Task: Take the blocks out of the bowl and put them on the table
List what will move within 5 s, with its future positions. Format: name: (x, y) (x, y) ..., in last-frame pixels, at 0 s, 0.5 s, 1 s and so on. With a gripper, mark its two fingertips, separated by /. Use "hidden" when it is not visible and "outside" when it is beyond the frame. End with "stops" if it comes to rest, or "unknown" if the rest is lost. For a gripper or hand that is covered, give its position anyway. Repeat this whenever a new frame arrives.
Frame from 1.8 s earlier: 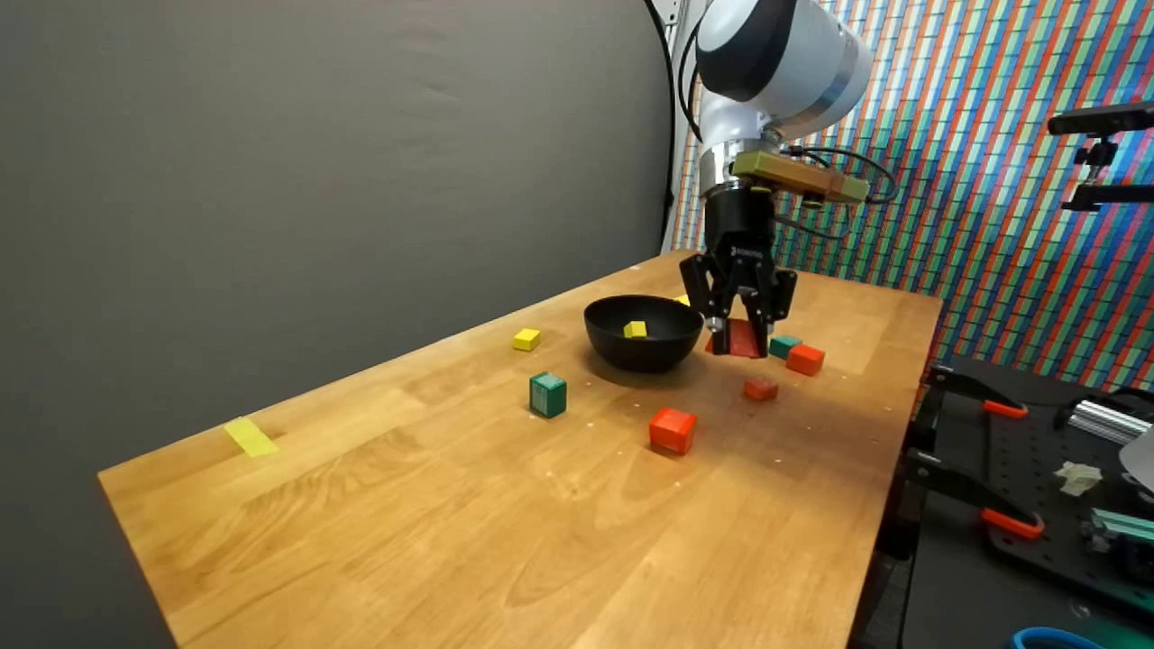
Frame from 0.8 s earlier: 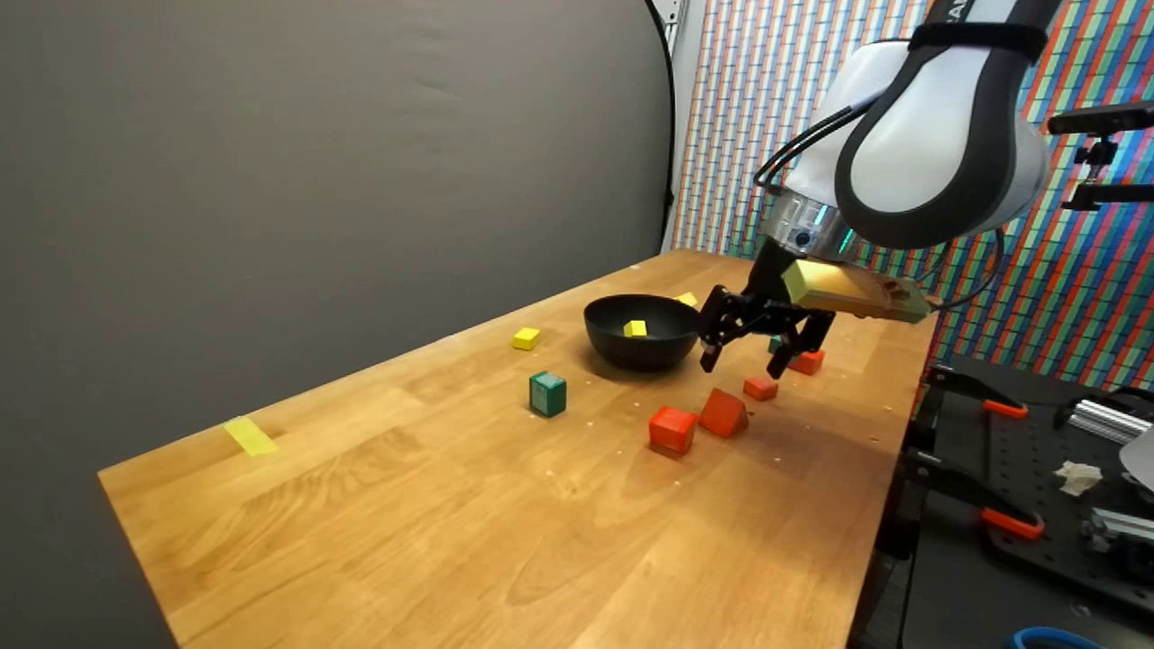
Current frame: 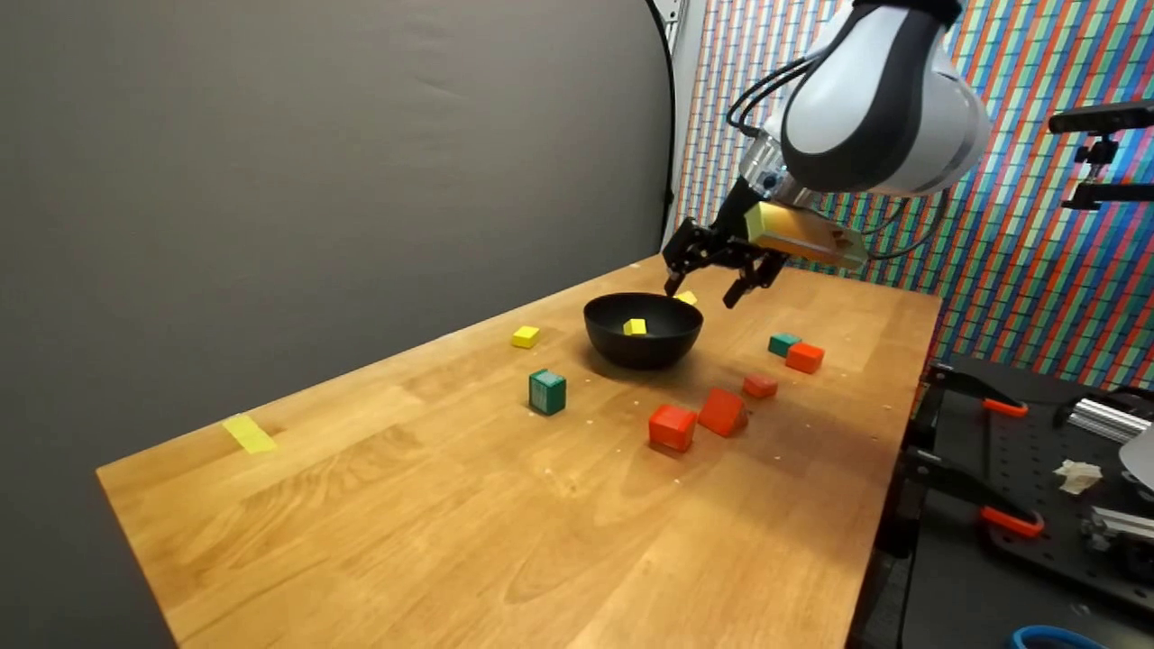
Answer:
black bowl: (644, 332) (645, 328) (647, 324) (650, 325) (656, 330) (661, 333) stops
pale yellow block: (637, 330) hidden hidden hidden hidden (663, 335) stops
gripper: (724, 308)/(670, 298) (659, 272)/(608, 260) (645, 298)/(613, 296) (635, 293)/(601, 293) (646, 272)/(607, 274) (672, 289)/(631, 296) (693, 309)/(646, 318) (687, 317)/(644, 326) (669, 324)/(635, 333) stops

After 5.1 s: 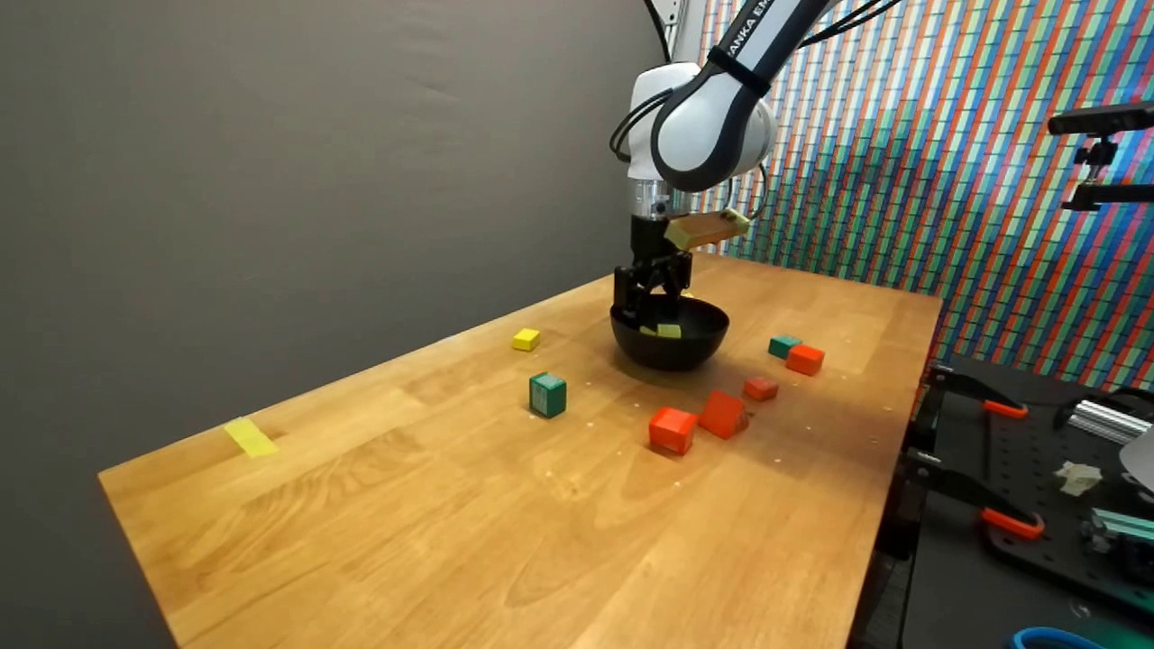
pale yellow block: (669, 332) (669, 332) (668, 333) (649, 306) (619, 261) (600, 279) (580, 305) stops
gripper: (667, 317)/(635, 331) (674, 327)/(647, 340) (683, 337)/(661, 349) (669, 334)/(655, 341) (633, 257)/(620, 264) (614, 283)/(600, 287) (588, 303)/(568, 308) (602, 270)/(562, 277) (661, 274)/(618, 282) (677, 317)/(640, 323) (666, 335)/(632, 339)

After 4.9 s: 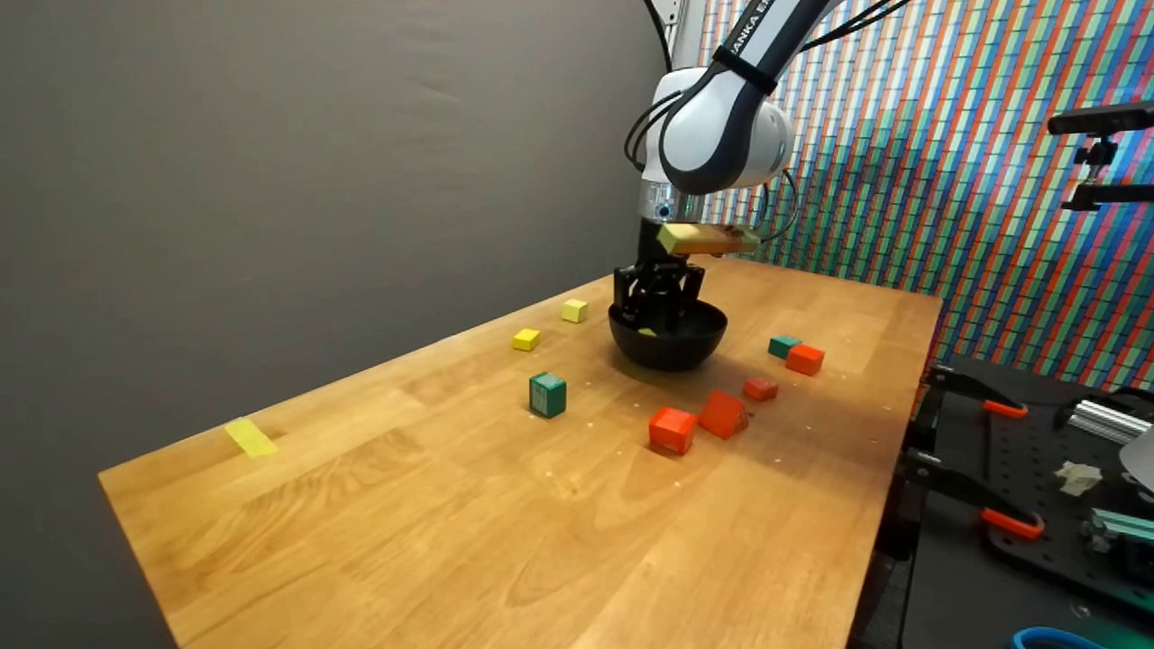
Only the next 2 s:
small yellow block: (647, 334) (650, 332) (635, 305) (589, 288) (567, 353)
gripper: (668, 331)/(633, 336) (656, 343)/(641, 345) (639, 319)/(628, 320) (588, 290)/(577, 292) (576, 338)/(564, 342)

